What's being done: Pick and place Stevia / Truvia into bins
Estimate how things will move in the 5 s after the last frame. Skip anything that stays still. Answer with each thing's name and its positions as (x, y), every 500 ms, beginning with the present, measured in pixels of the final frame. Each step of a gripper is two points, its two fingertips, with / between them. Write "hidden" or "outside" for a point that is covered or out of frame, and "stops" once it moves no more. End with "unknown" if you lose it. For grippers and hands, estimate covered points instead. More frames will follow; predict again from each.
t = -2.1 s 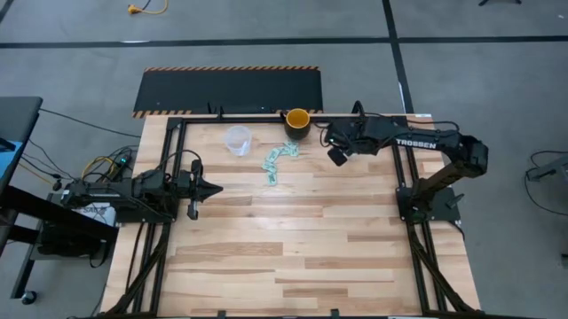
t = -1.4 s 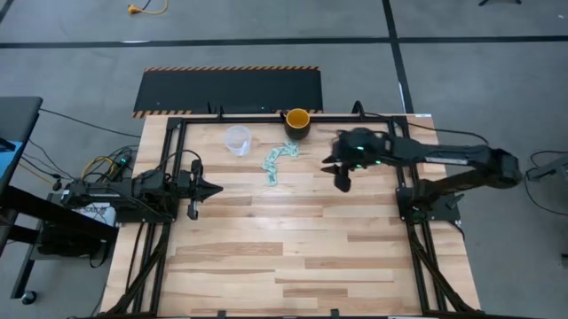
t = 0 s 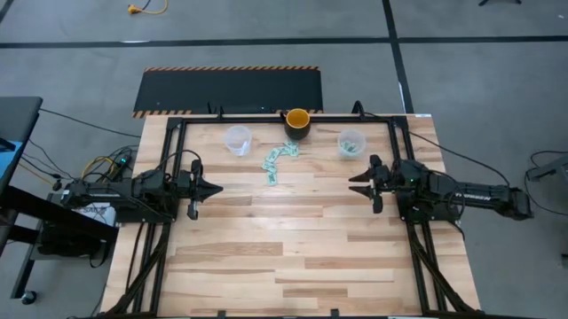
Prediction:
robot's left gripper: (223, 189)/(223, 189) (223, 189)/(223, 189) (223, 189)/(223, 189) (223, 189)/(223, 189) (223, 186)/(223, 186) (222, 186)/(222, 186) (222, 187)/(222, 187) (230, 188)/(230, 188) (246, 184)/(246, 184) (251, 174)/(251, 174) (250, 162)/(251, 166)
robot's right gripper: (348, 187)/(348, 181) (349, 188)/(348, 181) (353, 198)/(352, 190) (353, 199)/(352, 191) (350, 194)/(350, 187) (348, 189)/(348, 182) (348, 181)/(350, 176) (350, 176)/(353, 171) (349, 182)/(351, 176) stops

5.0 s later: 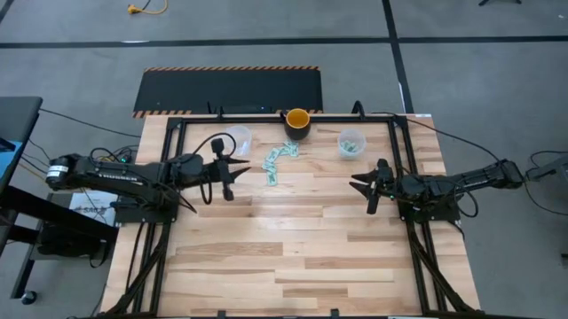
robot's left gripper: (250, 162)/(251, 166) (262, 168)/(262, 178) (283, 173)/(281, 183) (277, 173)/(275, 183) (273, 170)/(271, 179) (274, 169)/(272, 178) (271, 174)/(270, 182) (274, 177)/(272, 186) (273, 182)/(271, 189) (272, 191)/(272, 192) (267, 174)/(267, 174)

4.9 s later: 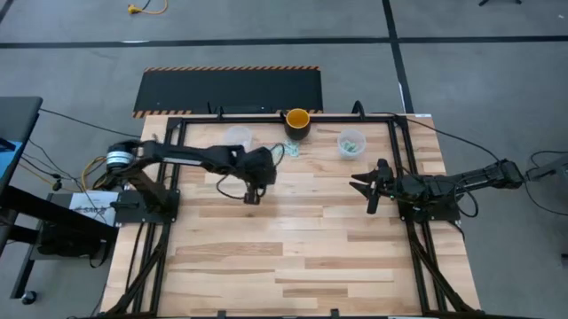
robot's left gripper: (270, 182)/(270, 183) (241, 147)/(241, 147) (237, 138)/(238, 138) (240, 139)/(240, 143) (241, 133)/(242, 139) (268, 157)/(267, 163) (271, 162)/(269, 168) (273, 166)/(272, 171) (275, 165)/(274, 170) (273, 169)/(272, 174) (271, 172)/(270, 177)

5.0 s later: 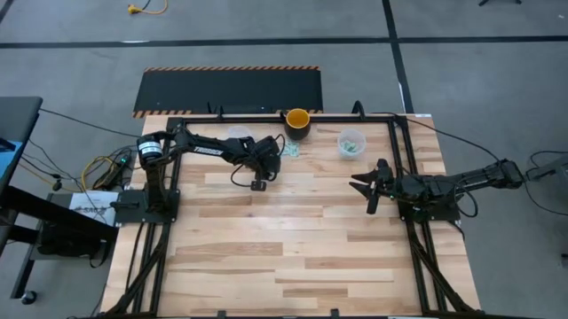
robot's left gripper: (271, 172)/(270, 177) (270, 188)/(270, 188) (272, 180)/(272, 180) (267, 179)/(266, 185) (265, 184)/(263, 192) (260, 190)/(260, 190) (252, 153)/(252, 153) (237, 134)/(237, 134) (239, 134)/(240, 138) (279, 128)/(281, 134) (277, 140)/(280, 145)

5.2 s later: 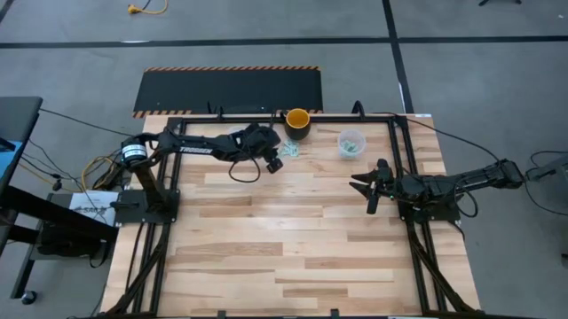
clear plastic cup: (238, 140) (238, 140) (238, 140) (236, 140) (232, 140) (224, 139) (222, 139) hidden hidden hidden hidden
robot's left gripper: (275, 143)/(278, 148) (272, 154)/(275, 161) (272, 156)/(275, 163) (273, 155)/(275, 163) (270, 152)/(273, 160) (271, 158)/(274, 164) (271, 165)/(272, 166) (248, 144)/(248, 144) (214, 130)/(215, 131) (220, 133)/(222, 135) (223, 132)/(227, 138)

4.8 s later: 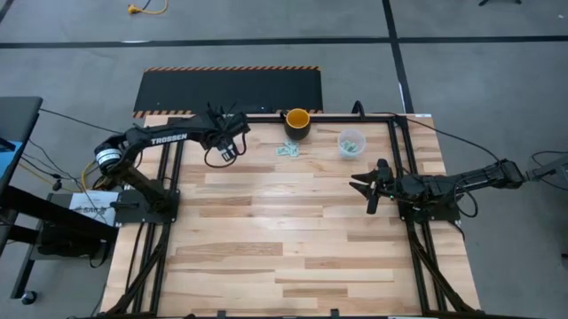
robot's left gripper: (220, 132)/(223, 137) (255, 138)/(257, 144) (301, 142)/(303, 149) (287, 142)/(290, 148) (285, 149)/(287, 156) (282, 151)/(284, 157) (283, 155)/(284, 161) (281, 154)/(283, 161) (285, 155)/(286, 161) (283, 150)/(285, 157) (279, 147)/(280, 154)

